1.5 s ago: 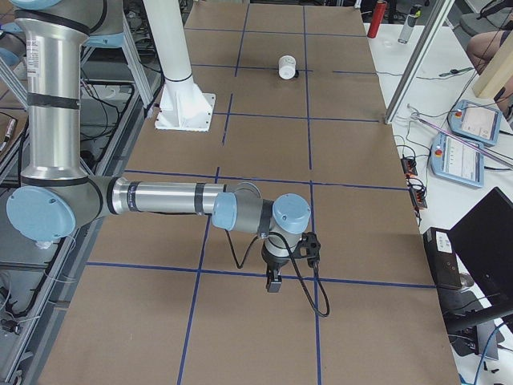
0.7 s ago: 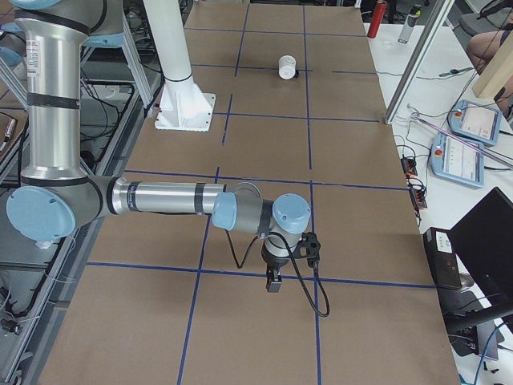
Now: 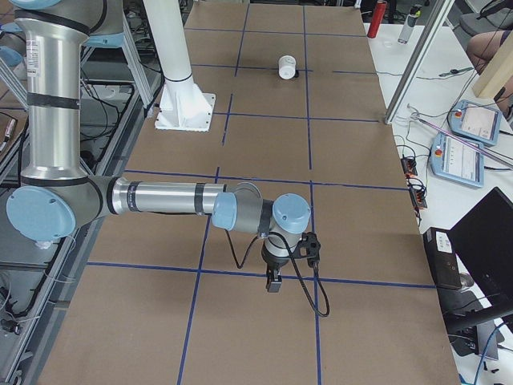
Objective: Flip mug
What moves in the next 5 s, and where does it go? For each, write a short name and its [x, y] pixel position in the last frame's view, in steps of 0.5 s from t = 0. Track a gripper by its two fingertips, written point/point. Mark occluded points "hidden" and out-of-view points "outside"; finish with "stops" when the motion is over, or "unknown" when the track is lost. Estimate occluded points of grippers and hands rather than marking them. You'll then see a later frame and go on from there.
robot's left gripper: outside/[291, 2] [294, 20]/[297, 21] [298, 40]/[303, 38] [295, 52]/[299, 47] [291, 55]/[292, 48] [286, 57]/[287, 50] [286, 59]/[286, 51] [286, 62]/[286, 54] [285, 65]/[284, 58] [283, 67]/[283, 61] [283, 66]/[283, 64]

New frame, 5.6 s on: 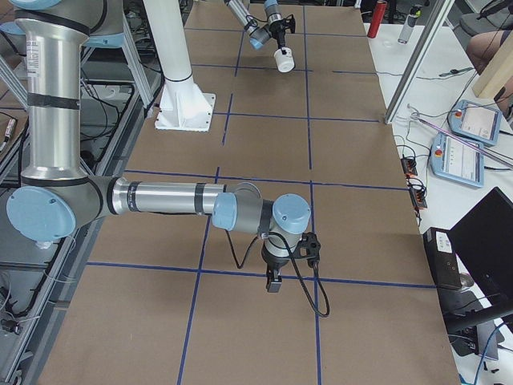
white mug: [284, 60] [291, 66] [299, 72] [294, 89] [289, 101] [286, 105] stops
robot's left gripper: [281, 58]/[281, 57] [287, 59]/[287, 59] [299, 71]/[300, 71] [297, 91]/[298, 91] [288, 109]/[289, 109] [283, 113]/[283, 113] [283, 114]/[283, 114] [283, 115]/[283, 116] stops

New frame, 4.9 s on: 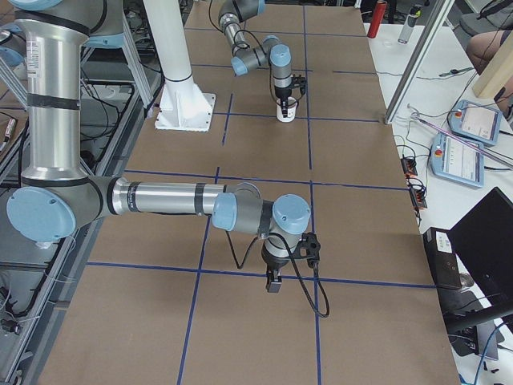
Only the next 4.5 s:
robot's left gripper: [283, 114]/[283, 119] [289, 100]/[290, 112] [298, 67]/[298, 78] [303, 38]/[300, 48] [301, 17]/[297, 25] outside/[290, 6] outside/[279, 1] outside outside outside

